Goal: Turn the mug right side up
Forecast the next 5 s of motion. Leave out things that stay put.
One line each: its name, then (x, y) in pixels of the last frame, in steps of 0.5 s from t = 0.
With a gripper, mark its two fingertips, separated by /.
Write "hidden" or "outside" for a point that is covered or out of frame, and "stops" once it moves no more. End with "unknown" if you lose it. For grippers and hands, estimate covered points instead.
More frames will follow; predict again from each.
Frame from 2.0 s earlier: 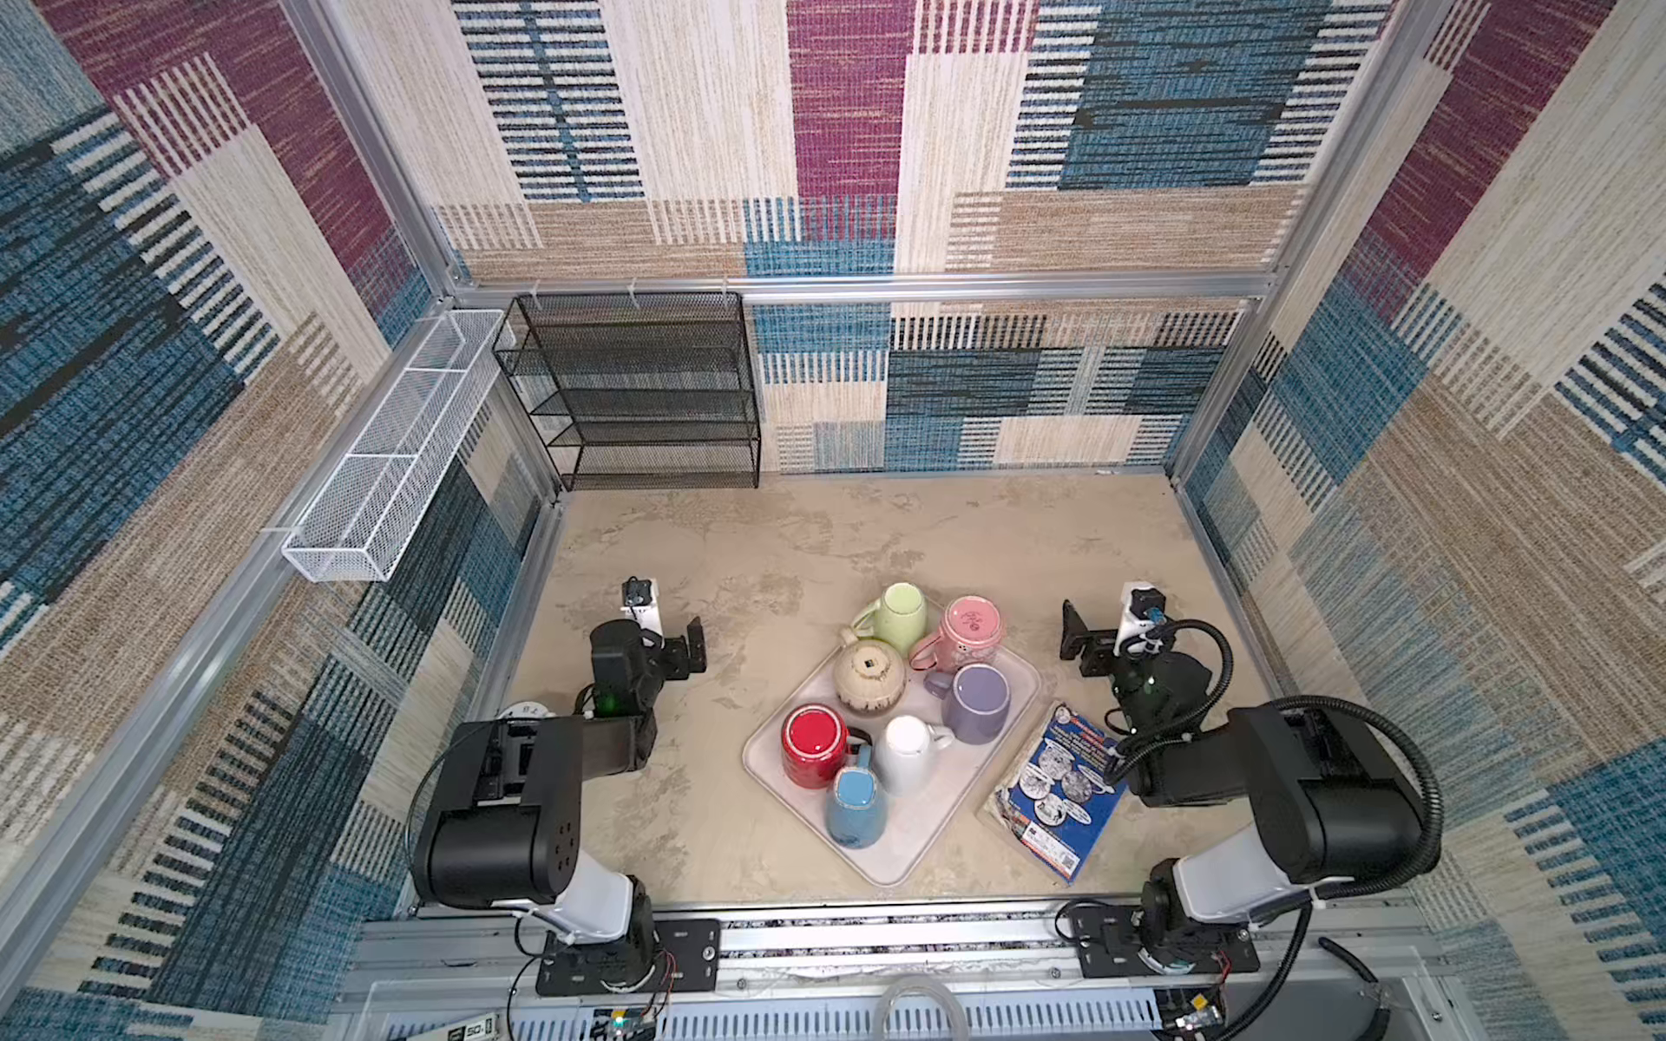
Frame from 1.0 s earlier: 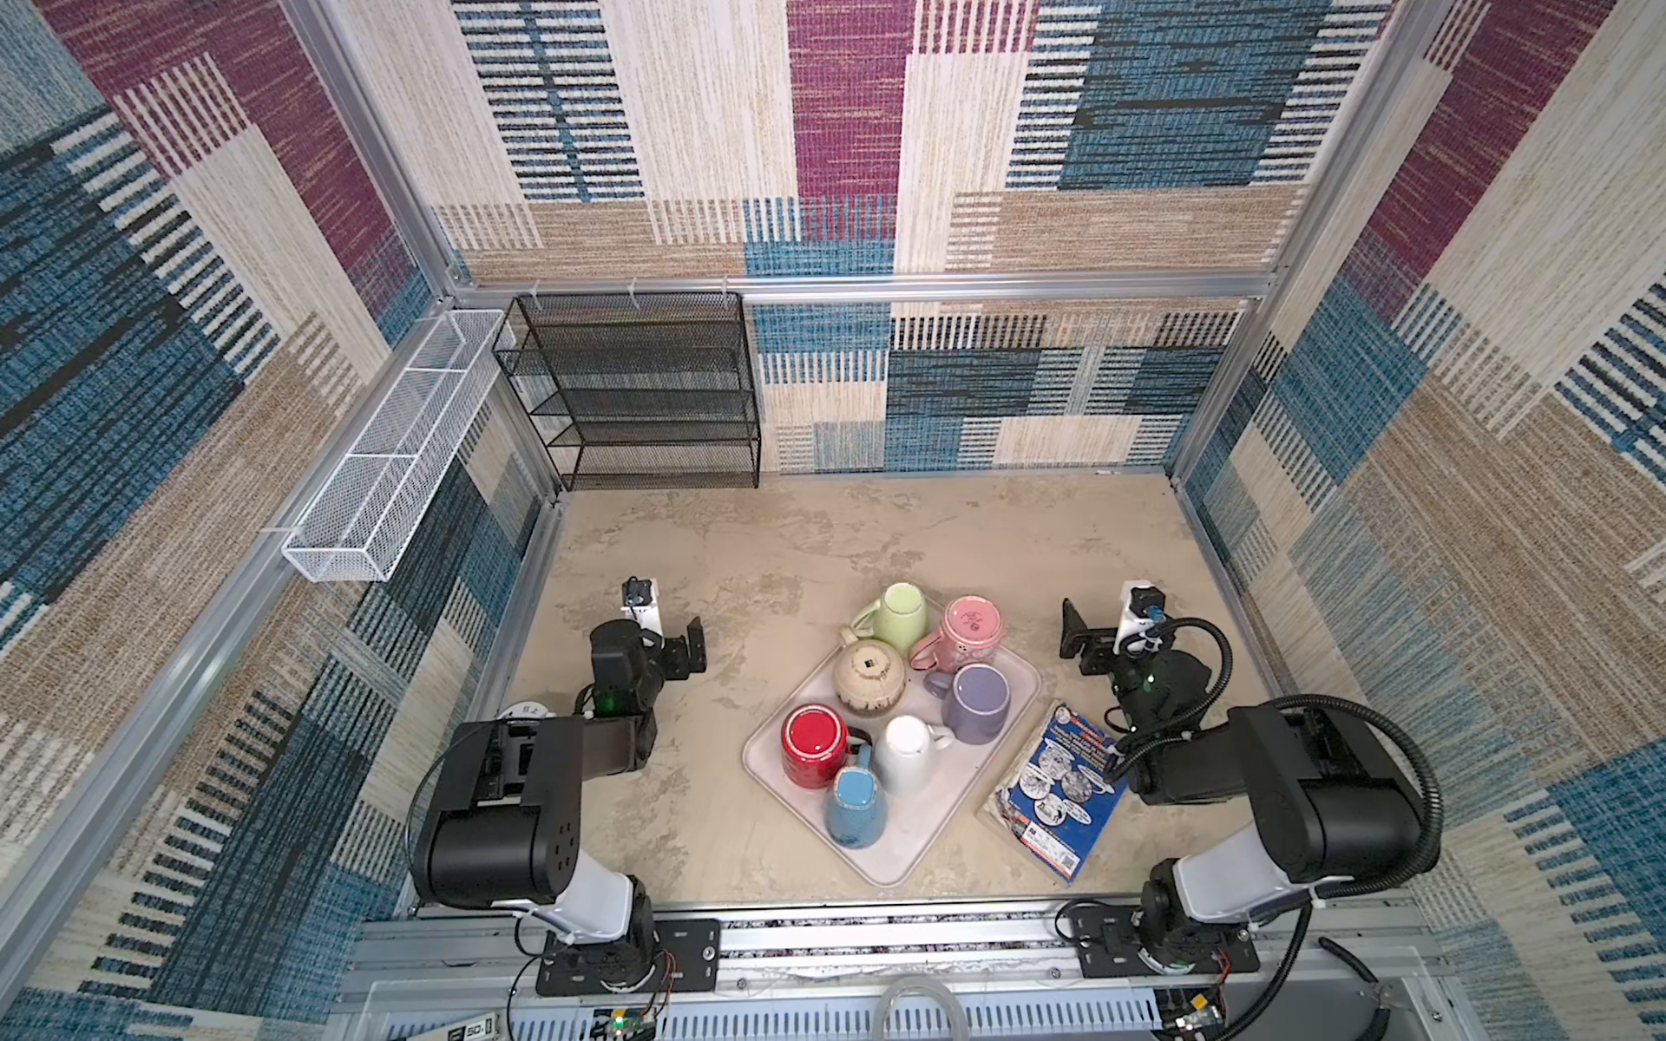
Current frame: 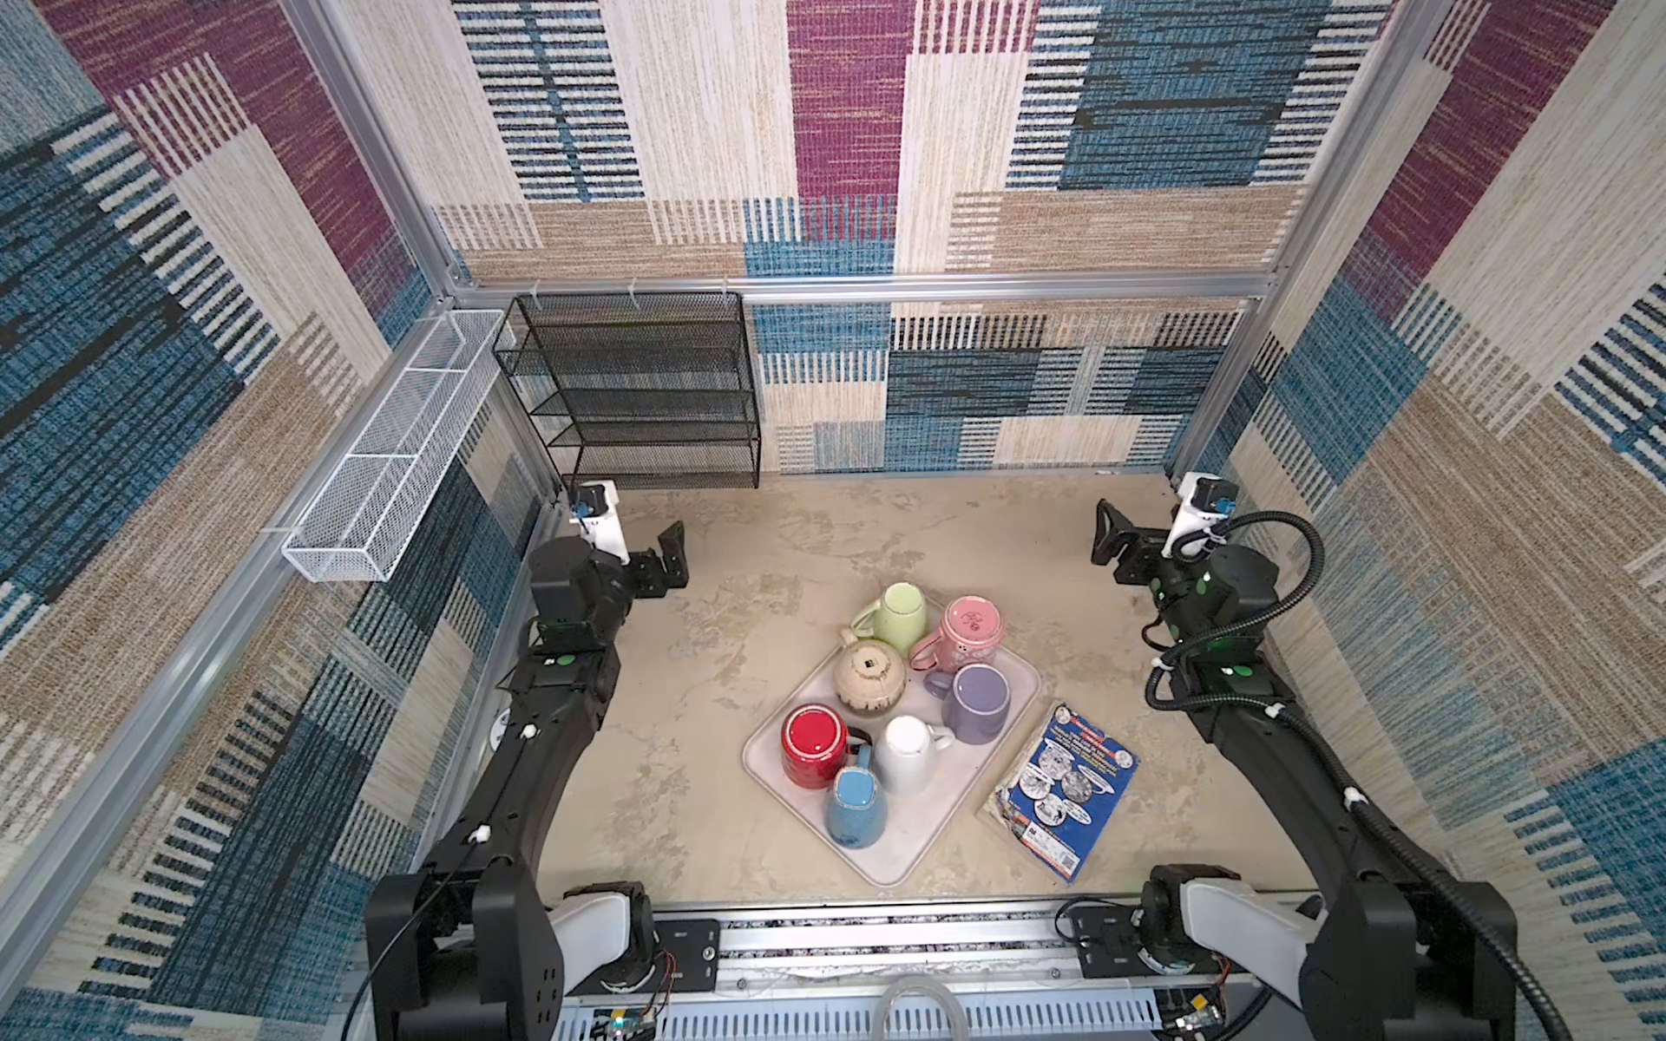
robot's left gripper: (613, 530)/(682, 527) (808, 537)/(846, 568) (909, 581)/(924, 611) (933, 615)/(941, 637) (932, 632)/(938, 653) (938, 640)/(943, 659) (940, 646)/(945, 663) (943, 651)/(946, 661) (947, 651)/(949, 662) (948, 646)/(950, 657) (945, 635)/(948, 646)
robot's right gripper: (1101, 503)/(1171, 509) (1067, 556)/(1120, 556) (1053, 604)/(1095, 600) (1062, 616)/(1103, 617) stops

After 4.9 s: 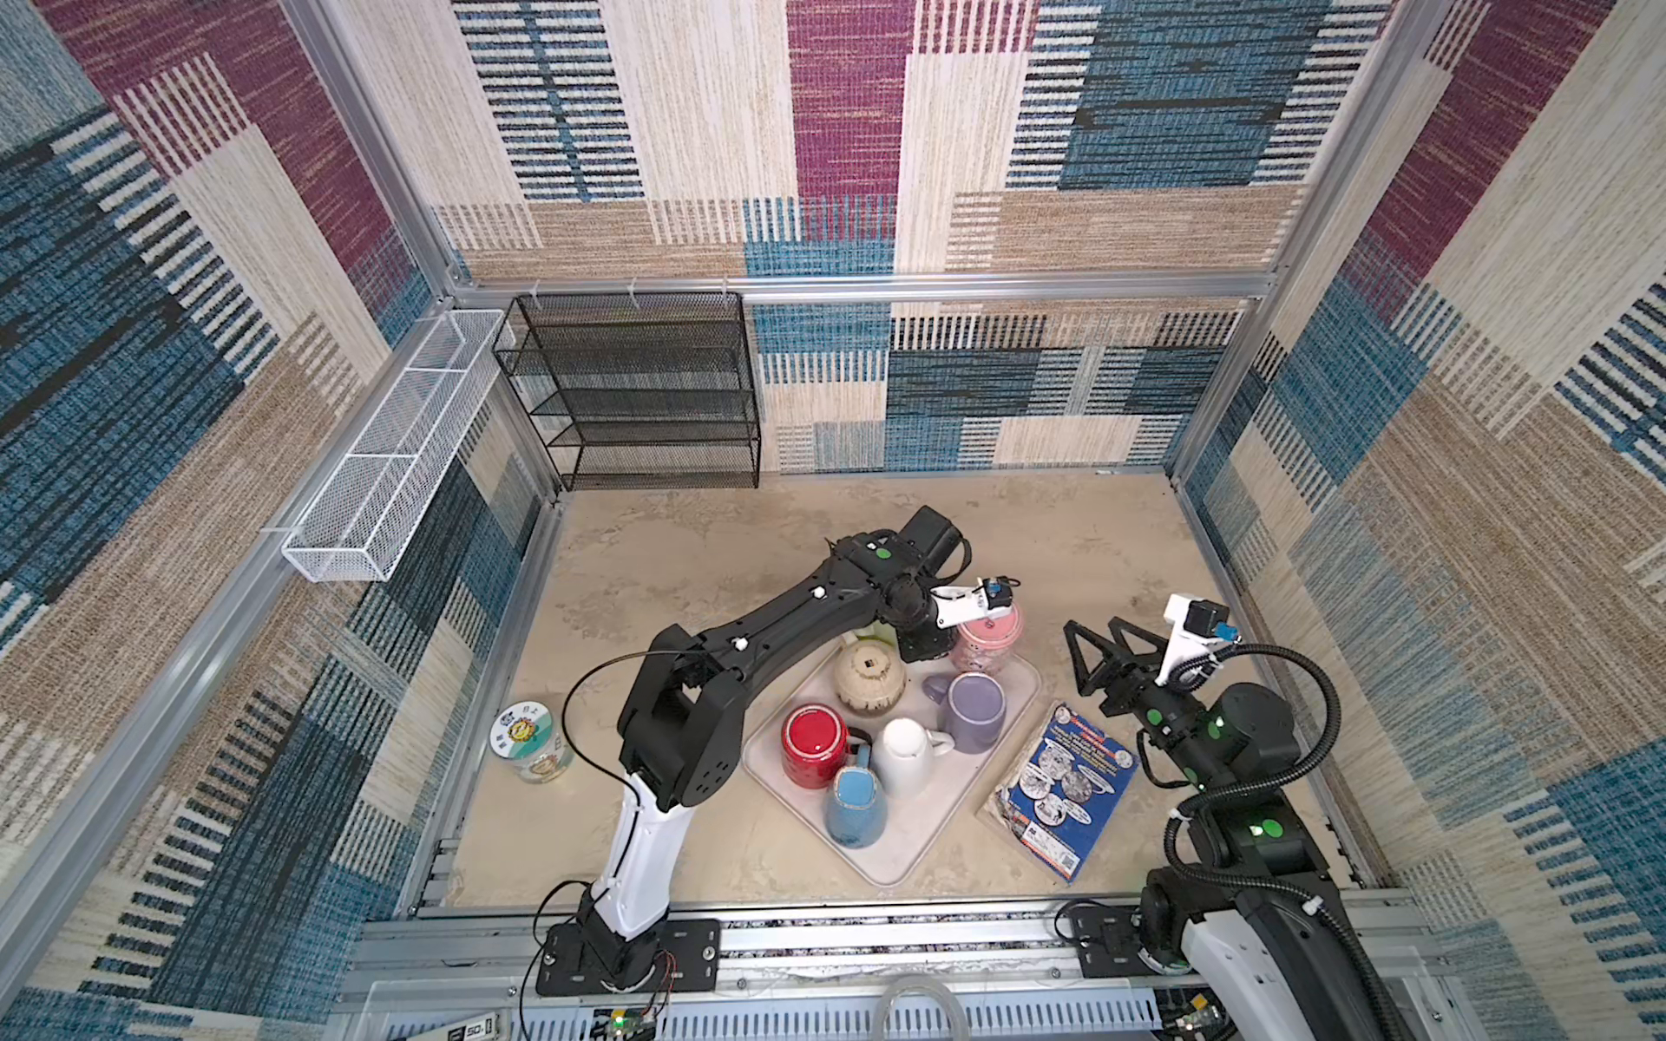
pink patterned mug: (981, 635) (968, 622) (936, 592) (923, 558) (924, 535) (926, 518) (927, 509) stops
robot's left gripper: (946, 637)/(949, 649) (934, 634)/(938, 645) (907, 619)/(913, 628) (907, 594)/(911, 601) (913, 573)/(915, 581) (920, 557)/(920, 565) (924, 551)/(924, 559) stops
robot's right gripper: (1067, 625)/(1108, 622) (1059, 629)/(1100, 617) (1040, 656)/(1073, 623) (1010, 687)/(1019, 644) (988, 656)/(986, 623) (963, 599)/(962, 574) (945, 581)/(944, 563) (940, 572)/(938, 549) (938, 571)/(935, 544) (933, 563)/(930, 544) (931, 556)/(930, 547)

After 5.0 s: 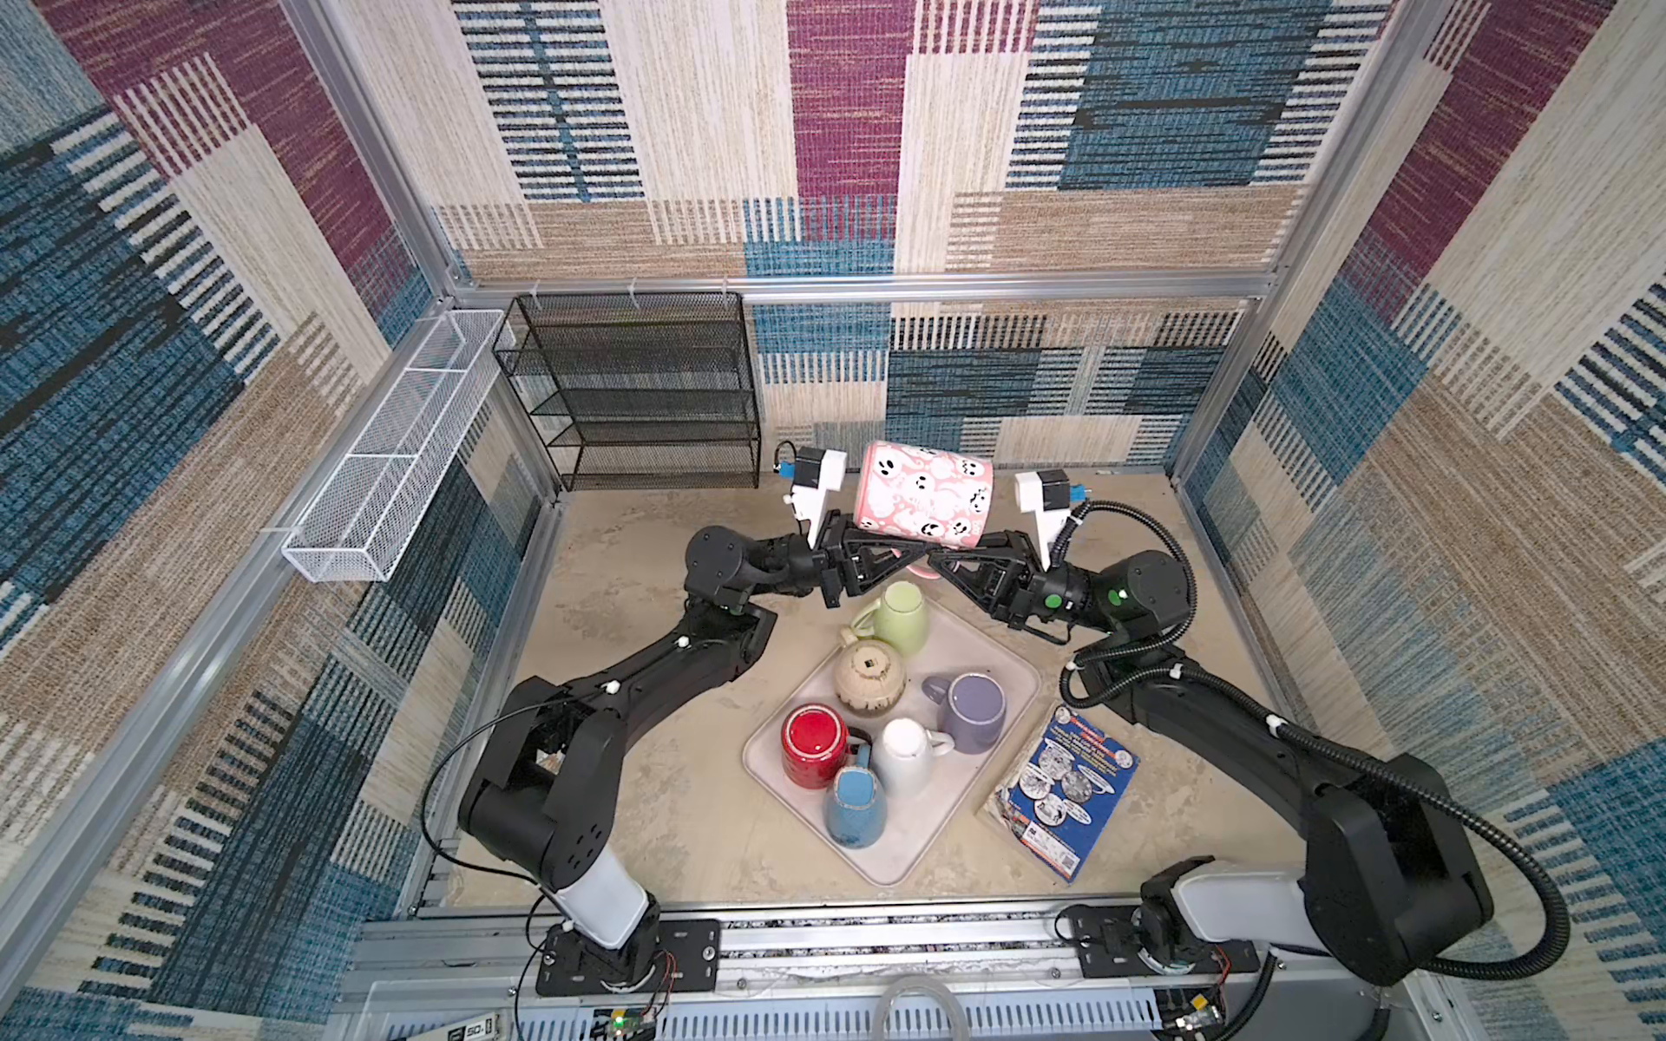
pink patterned mug: (921, 500) (914, 515) (914, 513) (919, 518) (933, 518) (951, 532) (984, 535) (1026, 534) (1063, 530) stops
robot's left gripper: (925, 543)/(925, 551) (925, 561)/(924, 572) (922, 560)/(919, 591) (889, 544)/(898, 587) (855, 539)/(883, 575) (797, 551)/(852, 569) (768, 587)/(829, 599) (744, 594)/(810, 608) (735, 608)/(802, 622) stops
robot's right gripper: (931, 555)/(930, 547) (936, 565)/(935, 557) (940, 559)/(940, 551) (950, 559)/(951, 551) (961, 557)/(965, 551) (975, 565)/(982, 562) (996, 570)/(1005, 569) (1040, 560)/(1052, 561) (1068, 554)/(1080, 556) stops

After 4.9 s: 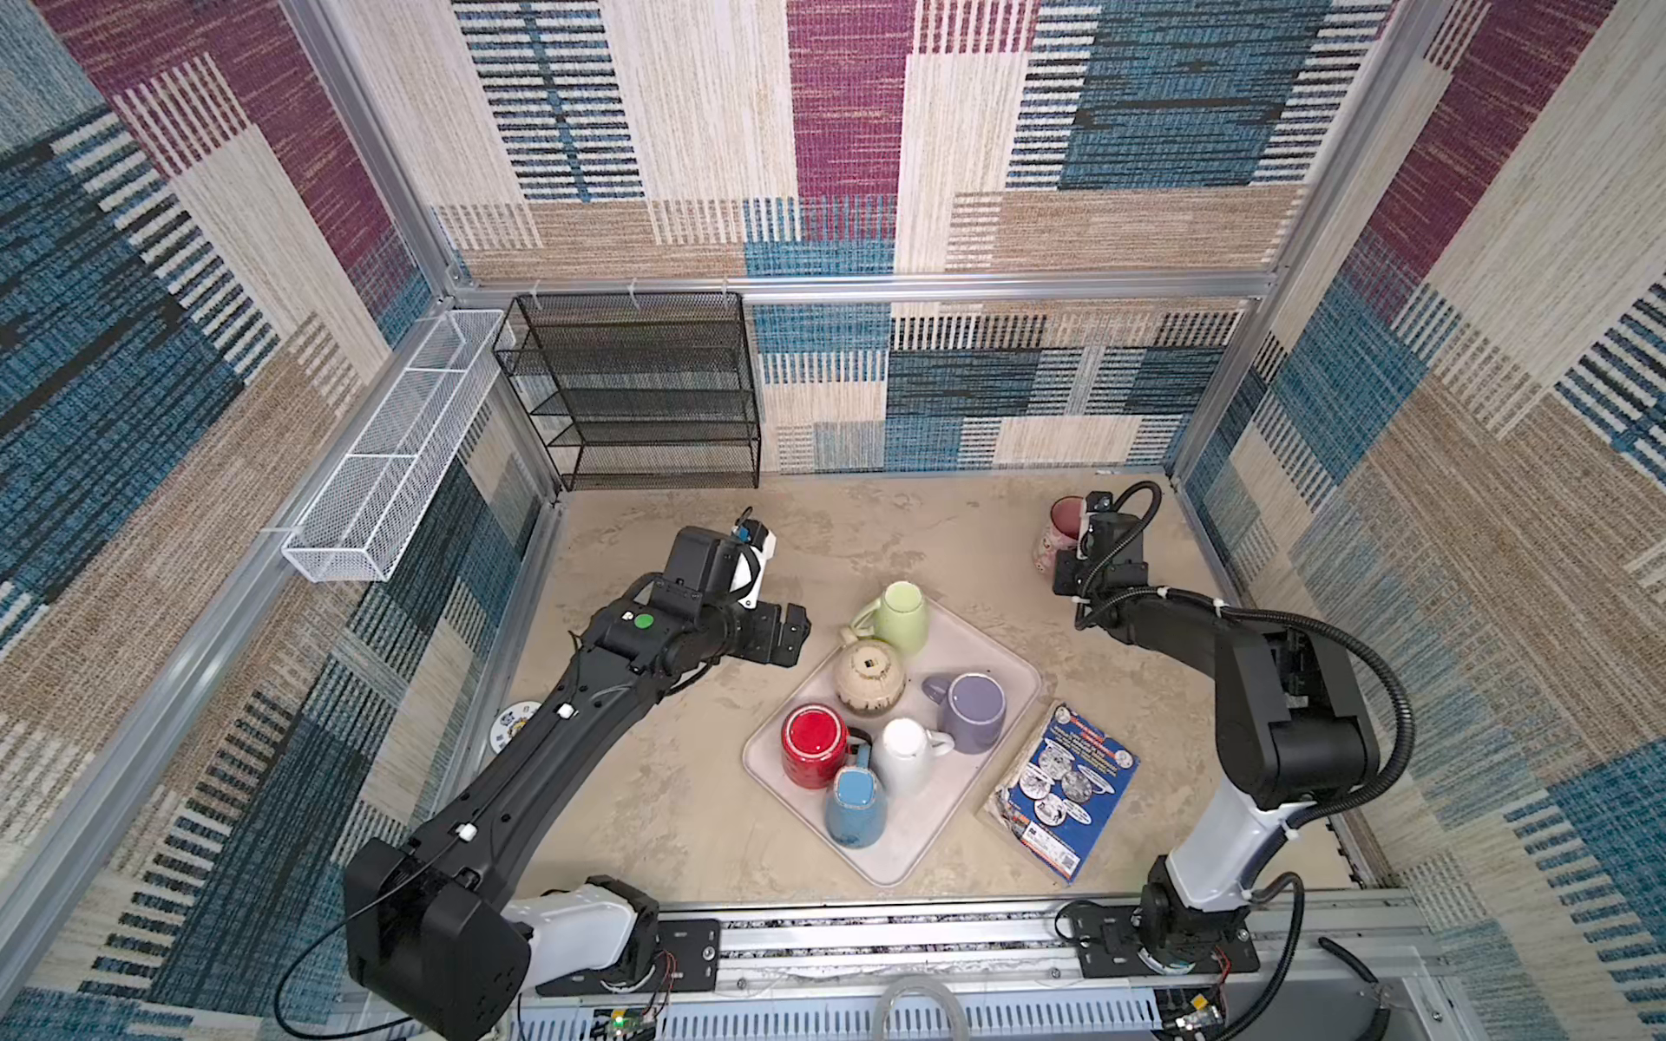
robot's left gripper: (743, 615)/(808, 629) (760, 604)/(819, 619) (855, 615)/(887, 648) (923, 636)/(931, 686) (961, 646)/(957, 692) (948, 673)/(942, 704) (946, 674)/(939, 708) (945, 687)/(940, 711) stops
robot's right gripper: (1073, 557)/(1085, 557) (1065, 547)/(1101, 550) (1073, 519)/(1116, 525) (1058, 556)/(1091, 556) (1050, 584)/(1079, 583) (1049, 601)/(1079, 604) stops

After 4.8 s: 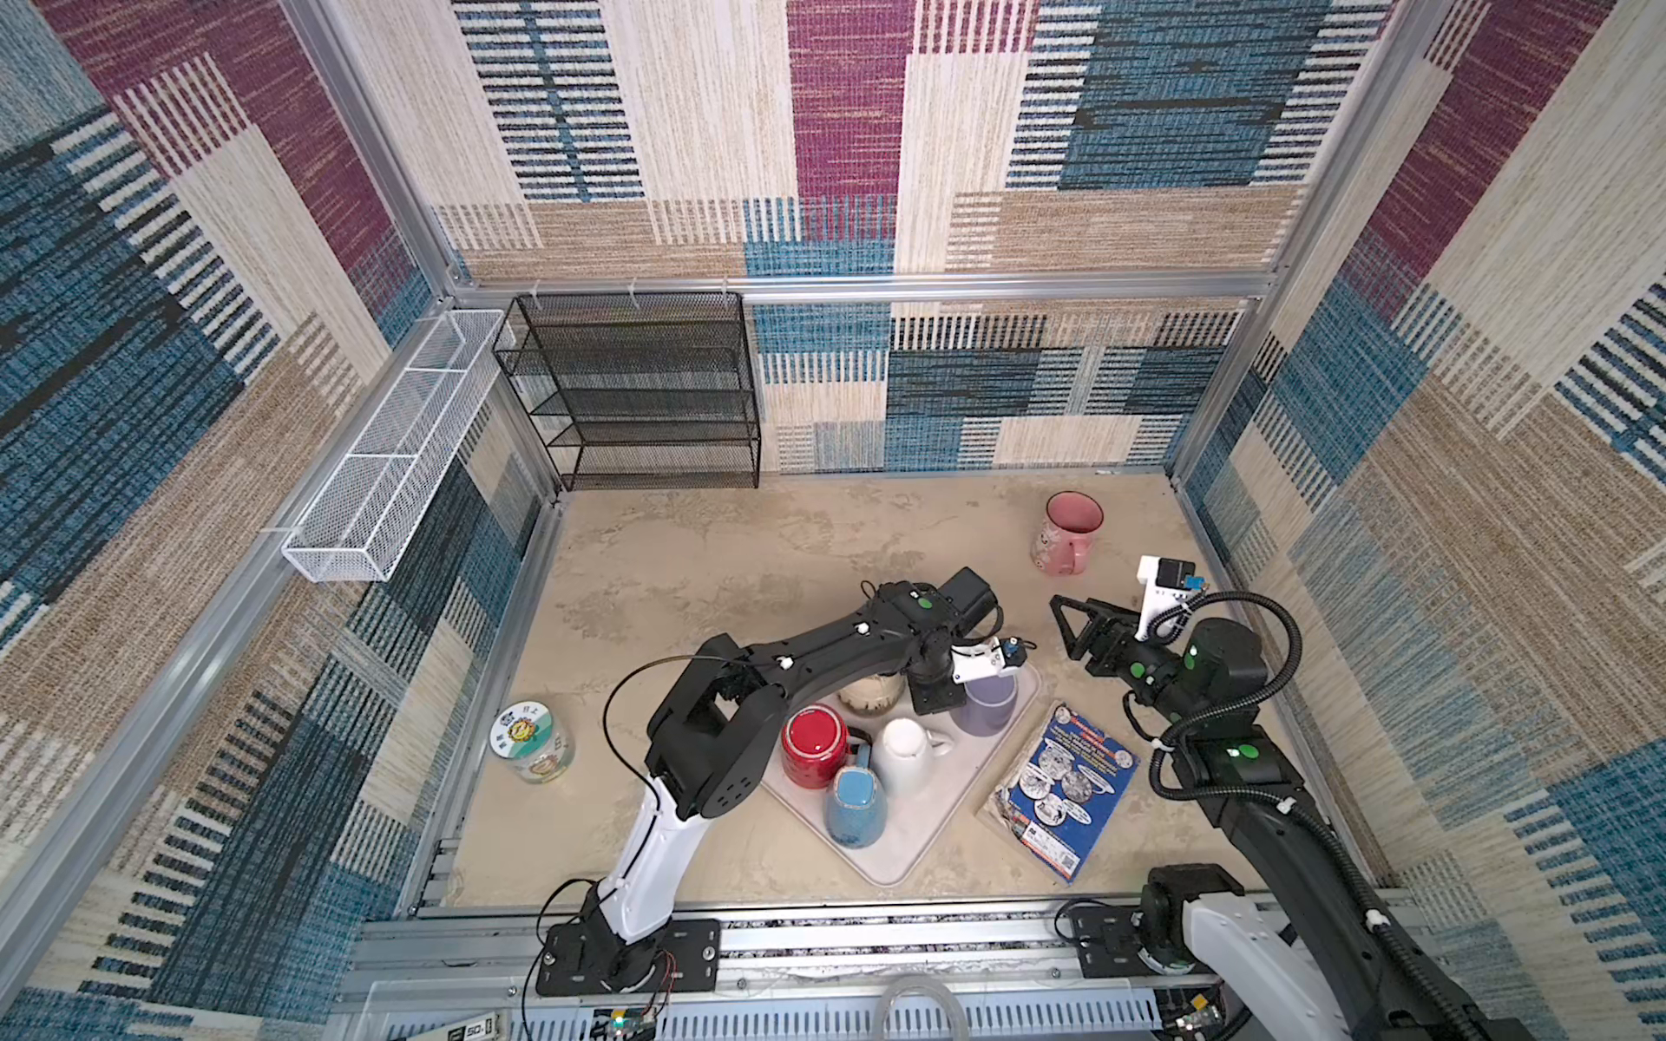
purple mug: (981, 697) (981, 697) (982, 695) (982, 691) (977, 687) (970, 671) (963, 656) (948, 610) (945, 584) (948, 573) (953, 567)
robot's left gripper: (941, 686)/(946, 706) (940, 689)/(945, 710) (945, 684)/(950, 704) (949, 692)/(953, 701) (939, 688)/(942, 698) (929, 674)/(933, 684) (922, 669)/(927, 679) (915, 633)/(921, 643) (918, 612)/(923, 622) (926, 604)/(929, 614) (933, 597)/(935, 608)
robot's right gripper: (1054, 599)/(1085, 603) (1056, 599)/(1088, 602) (1055, 599)/(1087, 604) (1055, 600)/(1087, 604) (1062, 601)/(1095, 607) (1065, 608)/(1099, 616) (1044, 616)/(1073, 615) (1018, 646)/(1030, 631) (993, 666)/(995, 639) (983, 649)/(977, 608) (975, 629)/(969, 596)

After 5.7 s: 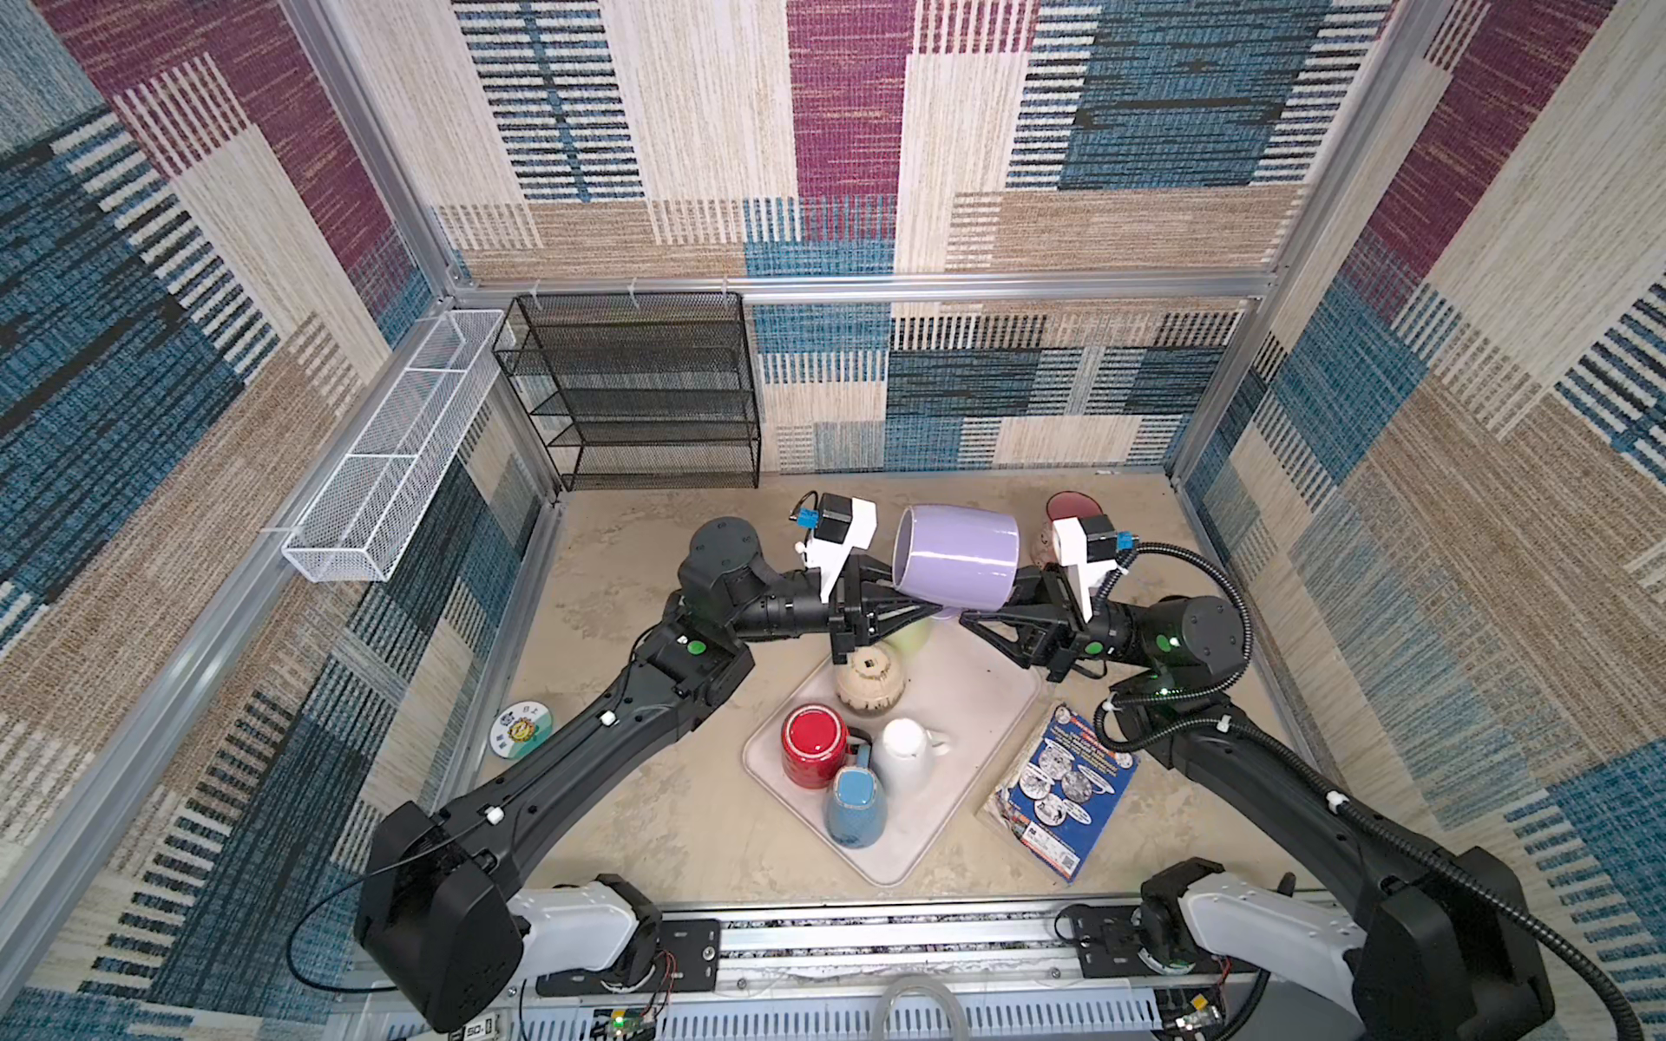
purple mug: (955, 562) (955, 556) (954, 554) (956, 557) (958, 555) (956, 534) (967, 524) (979, 521) (993, 517) (1001, 522) (1007, 530)
robot's left gripper: (939, 592)/(941, 603) (944, 590)/(946, 601) (946, 590)/(947, 601) (940, 594)/(944, 620) (929, 586)/(935, 620) (871, 573)/(906, 633) (772, 590)/(836, 626) (750, 635)/(815, 668) (733, 657)/(801, 686) stops
robot's right gripper: (963, 614)/(958, 591) (954, 604)/(951, 591) (952, 598)/(950, 589) (955, 602)/(953, 593) (957, 609)/(955, 600) (955, 582)/(957, 577) (967, 566)/(973, 564) (980, 563)/(987, 563) (985, 548)/(993, 548) (999, 560)/(1007, 560) (1007, 563)/(1015, 563)

